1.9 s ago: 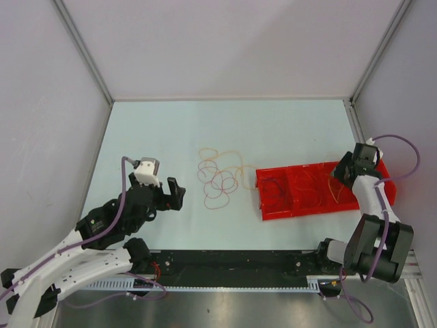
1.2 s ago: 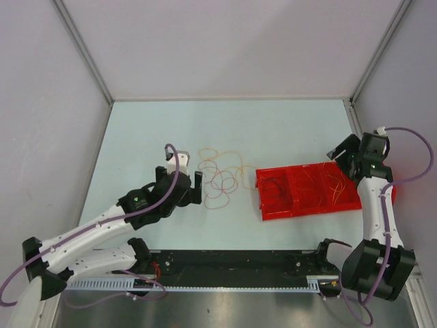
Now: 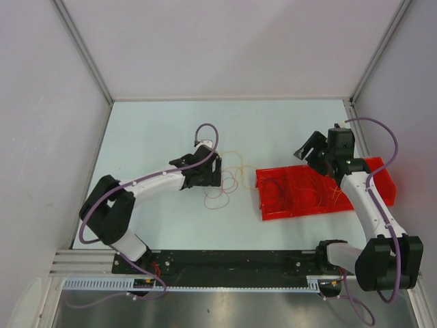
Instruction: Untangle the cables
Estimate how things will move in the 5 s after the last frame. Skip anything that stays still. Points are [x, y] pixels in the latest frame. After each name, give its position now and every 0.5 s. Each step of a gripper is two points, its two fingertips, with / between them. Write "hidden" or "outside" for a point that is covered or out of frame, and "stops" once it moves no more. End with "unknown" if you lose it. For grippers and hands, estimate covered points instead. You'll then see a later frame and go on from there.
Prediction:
pink cable: [217, 182] [217, 182] [217, 182] [217, 182] [216, 181] [215, 180] [212, 170] [220, 143] [249, 130] [285, 142] [310, 164]
robot's left gripper: [197, 180]/[217, 181] [192, 183]/[212, 184] [190, 182]/[209, 182] [193, 176]/[209, 175] [198, 175]/[201, 175] [200, 174]/[200, 174] [198, 150]/[198, 150] [209, 117]/[209, 117] [241, 101]/[241, 101] [286, 96]/[286, 96] [320, 102]/[320, 102]
robot's right gripper: [296, 154]/[309, 164] [294, 154]/[308, 164] [298, 153]/[312, 163] [298, 154]/[311, 164] [297, 154]/[310, 164] [297, 154]/[311, 164] [279, 151]/[291, 157] [269, 145]/[276, 145] [296, 132]/[305, 130] [325, 115]/[339, 120] [380, 112]/[397, 127]

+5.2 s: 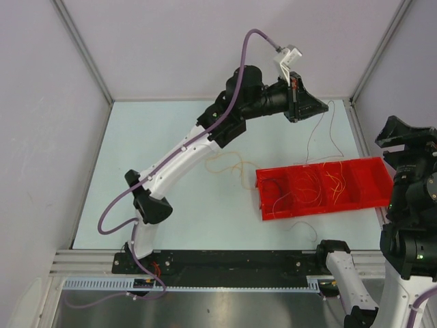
pink cable: [311, 174] [309, 186] [305, 197] [303, 198] [300, 198] [299, 198] [297, 196] stops
robot's left gripper: [328, 108]/[328, 108] [335, 113]/[335, 113] [326, 137]/[326, 137] [313, 144]/[313, 144] [292, 151]/[292, 151] [293, 144]/[293, 144] [290, 133]/[290, 133] [287, 146]/[287, 146] [288, 147]/[288, 147] stops
robot's right gripper: [393, 115]/[410, 133] [388, 117]/[406, 133] [375, 122]/[393, 137] [361, 126]/[379, 139] [346, 127]/[363, 138] [316, 152]/[334, 164] [305, 192]/[320, 205] [293, 208]/[302, 224] [288, 208]/[296, 224] [288, 209]/[293, 219] [288, 213]/[288, 213]

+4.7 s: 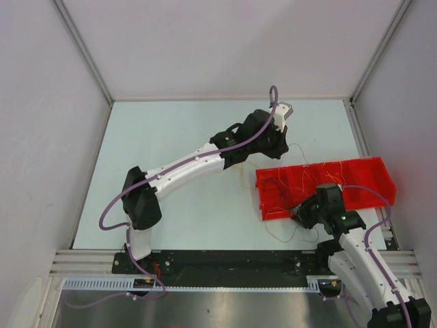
pink cable: [294, 195] [294, 194] [298, 186] [302, 181] [319, 155] [327, 134] [326, 153] [321, 172] [312, 185] [310, 192] [310, 190]
robot's left gripper: [288, 150]/[288, 150] [288, 151]/[288, 151] [289, 153]/[289, 153] [298, 157]/[298, 157] [319, 142]/[319, 142] [327, 123]/[327, 123] [327, 149]/[327, 149] [317, 167]/[317, 167] [310, 178]/[310, 178] [307, 185]/[307, 185] [303, 173]/[311, 177]
robot's right gripper: [288, 211]/[291, 217] [288, 213]/[288, 213] [301, 178]/[301, 178] [312, 163]/[312, 163] [328, 131]/[328, 131] [347, 99]/[347, 99] [336, 124]/[336, 124] [327, 142]/[327, 142] [317, 157]/[317, 157] [318, 165]/[318, 165] [322, 177]/[322, 177]

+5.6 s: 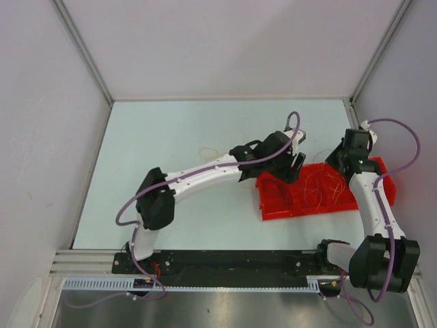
pink cable: [315, 183] [316, 178] [313, 187] [310, 190] [307, 193] stops
robot's left gripper: [284, 169]/[298, 178] [291, 186]/[301, 194] [309, 183]/[316, 188] [298, 175]/[304, 179] [291, 172]/[303, 179] [278, 153]/[294, 160] [226, 154]/[246, 160] [205, 154]/[224, 158] [205, 152]/[219, 155] [206, 156]/[216, 158] [211, 159]/[211, 159]
robot's right gripper: [331, 161]/[331, 161] [332, 152]/[332, 152] [327, 164]/[327, 164] [314, 182]/[314, 182] [313, 188]/[313, 188] [311, 173]/[319, 179] [300, 165]/[311, 172] stops

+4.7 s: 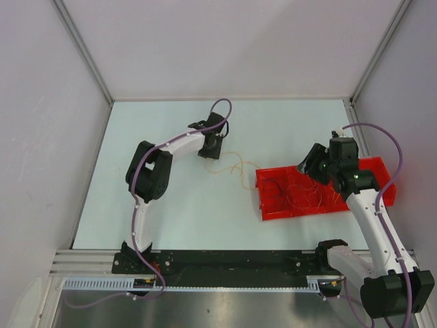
yellow-orange cable: [230, 165] [232, 163] [239, 155] [246, 153] [249, 153] [251, 146] [258, 108] [272, 83] [318, 92] [378, 135] [386, 130]
robot's left gripper: [207, 157]/[215, 159] [210, 160]/[210, 160] [228, 121]/[228, 121] [244, 128]/[244, 128] [251, 136]/[251, 136] [249, 137]/[256, 142] [193, 150]/[214, 159] [169, 178]/[192, 184] stops
robot's right gripper: [298, 168]/[309, 174] [296, 167]/[307, 172] [279, 144]/[284, 151] [265, 125]/[265, 132] [255, 124]/[256, 131] [253, 123]/[253, 123] [261, 69]/[261, 69] [282, 28]/[282, 28] outside outside outside

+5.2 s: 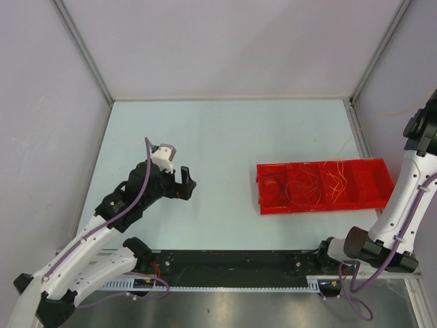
yellow-orange cable: [382, 120] [384, 124] [392, 128] [411, 127] [410, 137] [398, 150] [381, 169] [372, 172] [367, 172] [370, 173] [374, 175]
robot's right gripper: outside outside outside outside outside outside [421, 129]/[421, 129] [397, 137]/[397, 137] [383, 129]/[383, 129] [402, 141]/[402, 141] [423, 142]/[423, 142]

